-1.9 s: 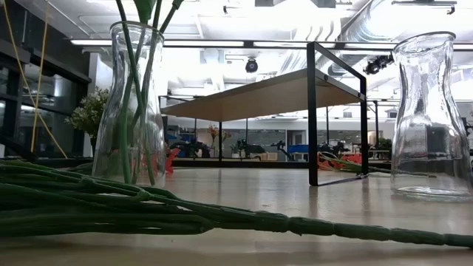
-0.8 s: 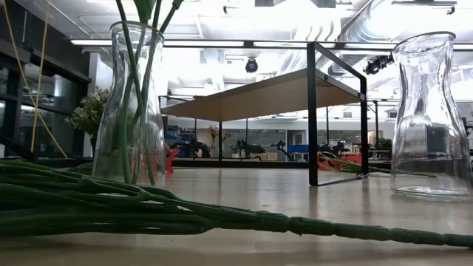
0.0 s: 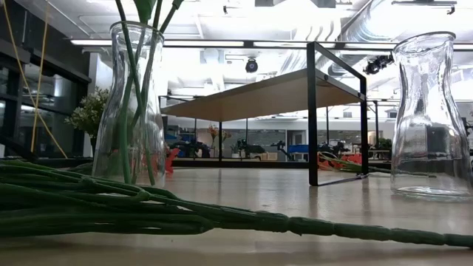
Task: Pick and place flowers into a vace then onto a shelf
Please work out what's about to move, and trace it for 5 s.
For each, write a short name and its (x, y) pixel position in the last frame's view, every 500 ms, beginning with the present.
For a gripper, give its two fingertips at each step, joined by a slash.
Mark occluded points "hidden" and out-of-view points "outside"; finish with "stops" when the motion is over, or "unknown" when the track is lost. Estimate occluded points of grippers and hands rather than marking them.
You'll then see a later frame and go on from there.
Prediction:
green-stemmed flower: hidden (140, 30) (143, 46) (143, 52) (143, 55) (143, 58) (142, 66) (140, 76) stops

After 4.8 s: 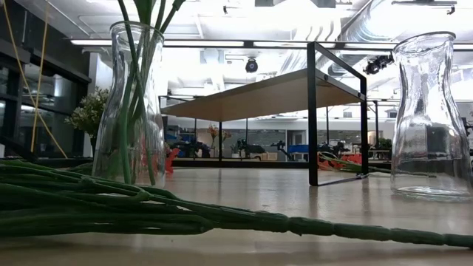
red artificial flower bunch: (127, 162) (127, 162) (127, 162) (127, 162) (127, 162) (127, 162) (127, 162) (127, 162) (124, 161) (107, 158) (87, 147)
left gripper: outside outside outside outside (81, 107)/(89, 103) (70, 128)/(82, 122) (64, 147)/(83, 141) (60, 165)/(79, 161) (60, 172)/(75, 170) (47, 170)/(59, 168) (37, 156)/(47, 155)

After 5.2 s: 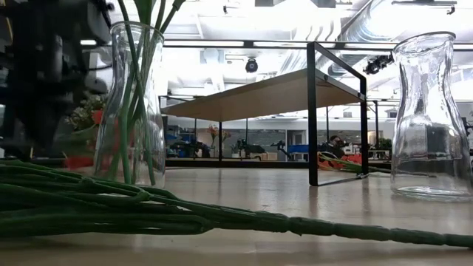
red artificial flower bunch: (80, 140) (100, 60) (112, 12) hidden hidden hidden hidden hidden hidden hidden hidden
left gripper: (36, 148)/(45, 146) (75, 79)/(83, 77) (99, 38)/(105, 35) outside outside outside outside outside outside outside outside

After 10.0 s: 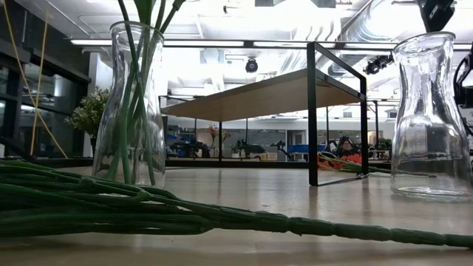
red artificial flower bunch: (424, 12) hidden hidden hidden (409, 18) (409, 28) (412, 37) (417, 38) (419, 41) (420, 50) (422, 56)
right gripper: outside outside outside outside outside outside (385, 8)/(391, 17) (389, 7)/(392, 15) (396, 4)/(391, 15) (417, 3)/(400, 21) (438, 4)/(418, 24)

